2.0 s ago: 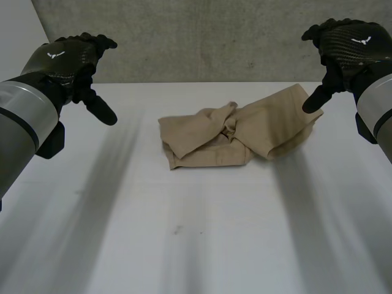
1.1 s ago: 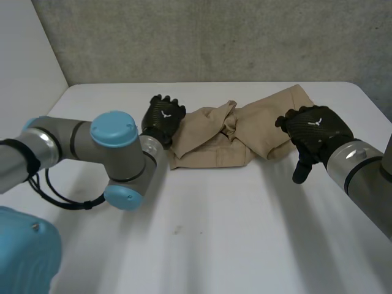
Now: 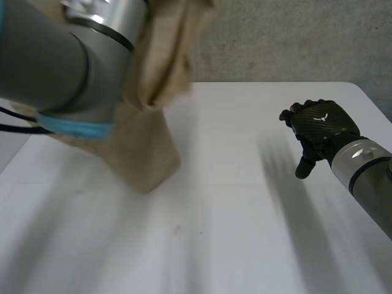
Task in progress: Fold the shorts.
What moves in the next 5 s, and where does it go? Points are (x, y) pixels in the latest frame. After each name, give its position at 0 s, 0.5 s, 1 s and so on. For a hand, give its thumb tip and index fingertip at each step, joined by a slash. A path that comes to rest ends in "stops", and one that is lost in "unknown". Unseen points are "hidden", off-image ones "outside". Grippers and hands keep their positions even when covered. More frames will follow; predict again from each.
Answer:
khaki shorts: (126, 77) (257, 101) (199, 193) (199, 193) (200, 175) (199, 153) (185, 166) (180, 163) (180, 161) (182, 158) (174, 168)
left hand: outside outside (123, 107)/(134, 55) (145, 178)/(153, 128) (148, 152)/(153, 119) (142, 86)/(145, 66) (138, 128)/(142, 83) (119, 203)/(119, 155) (158, 221)/(149, 174) (148, 194)/(141, 162) (124, 165)/(122, 144)
right hand: (300, 175)/(282, 118) (318, 167)/(304, 111) (318, 167)/(304, 111) (293, 190)/(271, 147) (279, 168)/(261, 139) (264, 132)/(258, 116) (232, 157)/(230, 143) (226, 149)/(224, 133) (222, 150)/(221, 134) (224, 148)/(223, 128) (247, 167)/(238, 124)

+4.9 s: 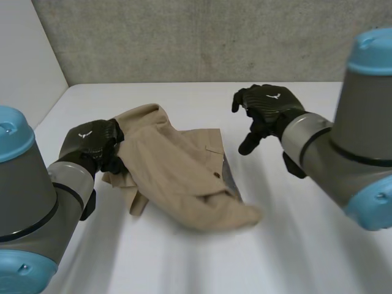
khaki shorts: (175, 168) (174, 167) (166, 159) (194, 110) (196, 134) (166, 37) (166, 82) (167, 128) (171, 166) (187, 173) (203, 181)
left hand: (124, 168)/(123, 148) (121, 151)/(120, 131) (117, 138)/(116, 118) (67, 71)/(74, 52) (96, 118)/(107, 99) outside outside outside (90, 145)/(102, 119) (110, 145)/(122, 122) (130, 146)/(141, 125)
right hand: (243, 151)/(235, 110) (266, 230)/(253, 183) (240, 191)/(234, 170) (322, 58)/(315, 33) (292, 113)/(280, 92) outside outside outside (281, 150)/(266, 126) (282, 154)/(267, 133) (282, 158)/(268, 141)

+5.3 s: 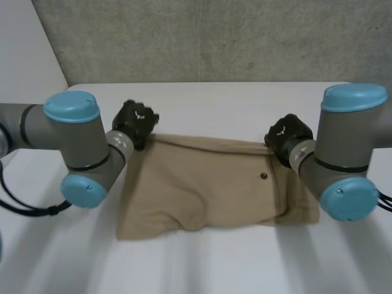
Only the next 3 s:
khaki shorts: (213, 186) (213, 170) (214, 175) (224, 175) (248, 177) (250, 183) (220, 194)
left hand: (142, 146)/(153, 127) (142, 114)/(154, 82) (132, 131)/(144, 75) (128, 175)/(138, 115) (127, 181)/(137, 120) (130, 176)/(141, 114) (138, 154)/(151, 89)
right hand: (282, 161)/(269, 145) (286, 133)/(276, 101) (300, 149)/(289, 97) (310, 203)/(296, 162) (334, 173)/(320, 141) (312, 158)/(294, 122) (219, 167)/(190, 104)

